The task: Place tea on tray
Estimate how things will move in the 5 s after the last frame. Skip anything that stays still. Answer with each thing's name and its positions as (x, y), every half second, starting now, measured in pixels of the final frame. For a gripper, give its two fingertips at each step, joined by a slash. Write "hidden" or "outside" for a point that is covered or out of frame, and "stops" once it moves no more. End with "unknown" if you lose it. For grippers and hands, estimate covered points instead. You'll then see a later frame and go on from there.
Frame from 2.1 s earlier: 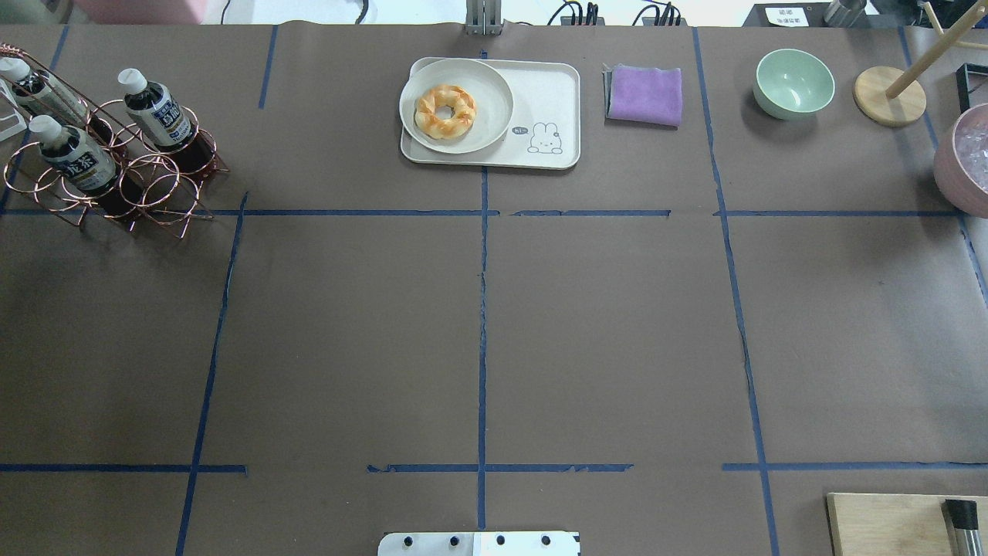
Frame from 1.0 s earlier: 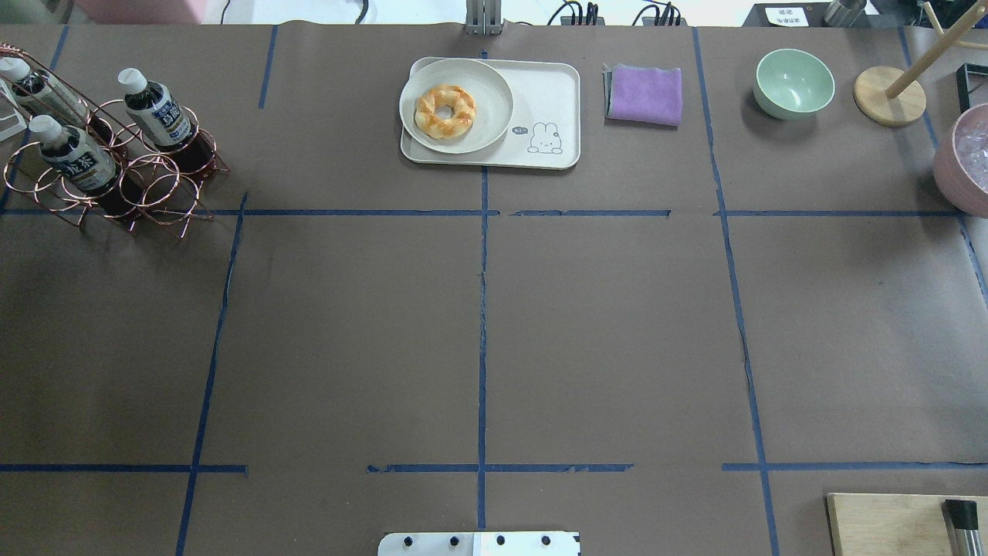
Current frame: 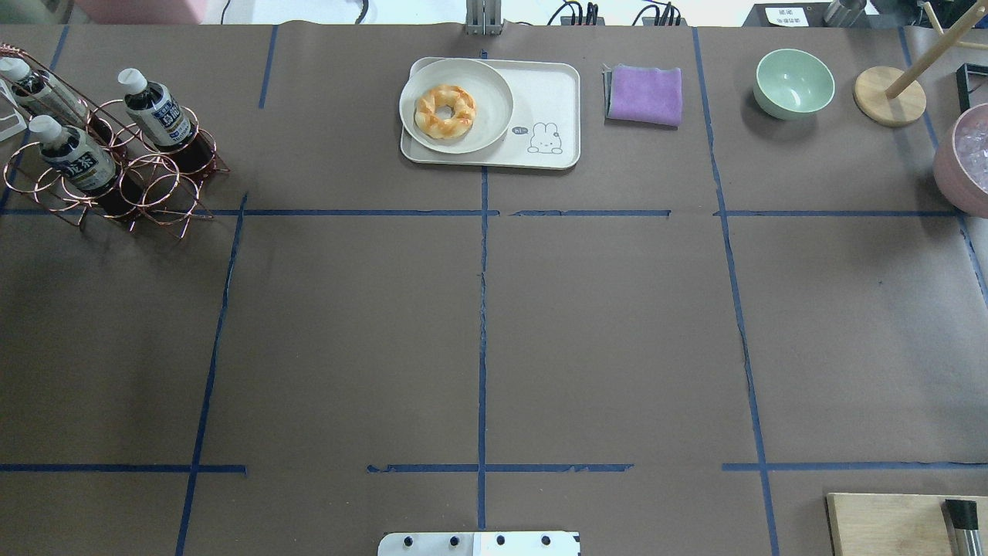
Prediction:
robot's left gripper: outside outside/(17, 152) outside/(49, 146) (24, 132)/(70, 139) (34, 130)/(75, 137) (39, 128)/(80, 135) stops

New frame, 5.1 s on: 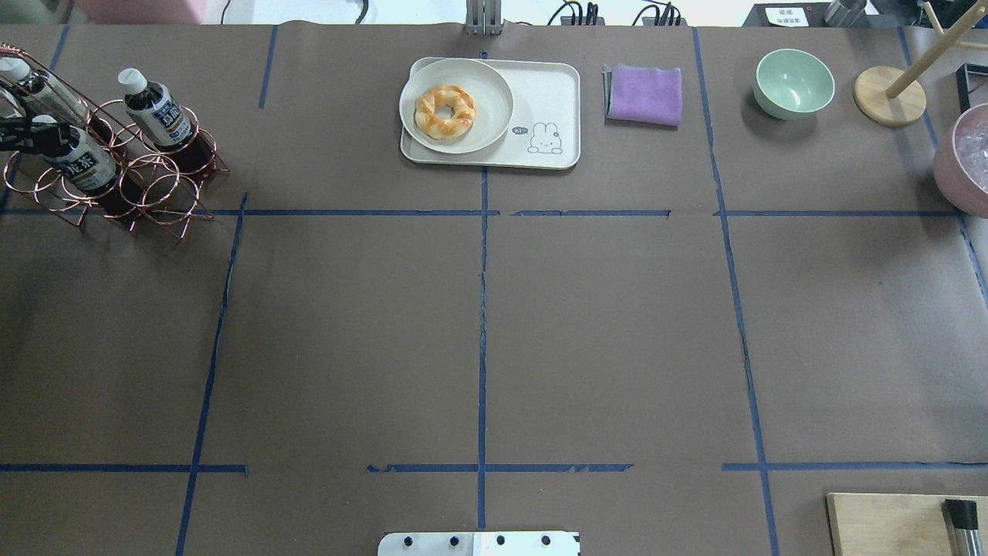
dark tea bottle with white cap: (91, 170) (91, 168) (88, 157) (81, 149) (59, 144) (36, 139) (61, 141) (91, 142) (133, 146) (266, 181) (376, 207)
robot's left gripper: (42, 127)/(74, 132) (47, 126)/(68, 130) (42, 106)/(64, 110) (34, 95)/(56, 98) (4, 90)/(26, 93) outside outside outside (54, 74)/(79, 69) (208, 121)/(235, 117) (339, 166)/(367, 165)

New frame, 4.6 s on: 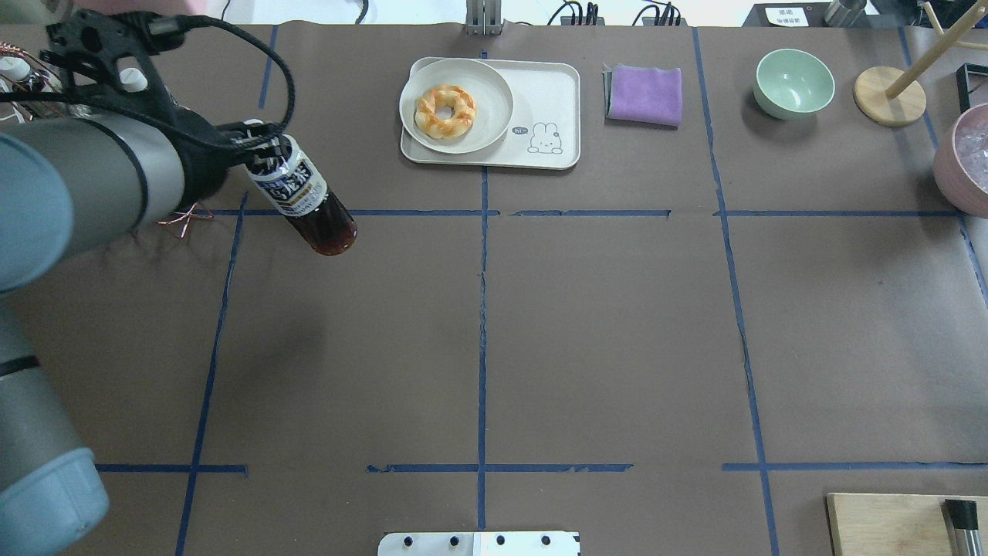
dark tea bottle with white cap: (303, 193) (407, 212) hidden hidden hidden hidden (479, 221) stops
robot's left gripper: (249, 138)/(277, 135) (374, 169)/(401, 167) (452, 169)/(477, 167) (467, 181)/(491, 179) (463, 185)/(499, 182) (449, 177)/(522, 172) (340, 179)/(416, 179) (157, 189)/(230, 197) outside/(9, 177) outside outside
robot's right gripper: outside outside outside outside outside outside outside outside outside outside (945, 192)/outside

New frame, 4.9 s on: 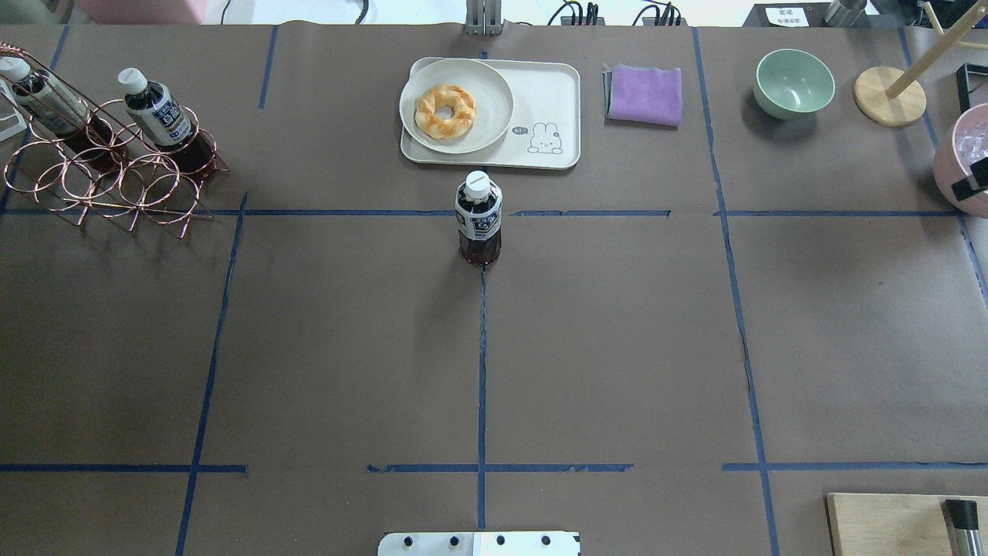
robot's right gripper: (965, 196)/outside (786, 164)/(850, 164) (610, 149)/(680, 156) (508, 137)/(580, 148) (484, 140)/(556, 150) (458, 141)/(530, 149) (441, 146)/(507, 151) (452, 172)/(510, 168) (451, 191)/(502, 186) (453, 191)/(497, 187) (461, 191)/(492, 188)

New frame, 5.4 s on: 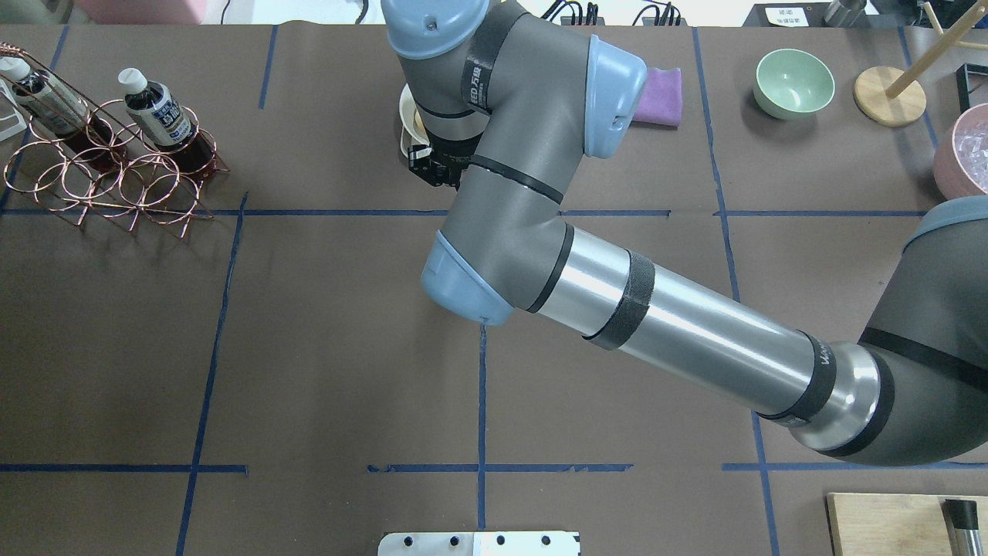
dark tea bottle with white cap: hidden hidden hidden (539, 81) (553, 86) (558, 95) stops
robot's right gripper: (464, 190)/(495, 186) (469, 179)/(493, 176) (501, 98)/(526, 96) (530, 29)/(553, 28) (547, 40)/(570, 39) (546, 52)/(570, 51) (530, 29)/(589, 30) outside (765, 51)/(830, 40) (940, 154)/outside outside

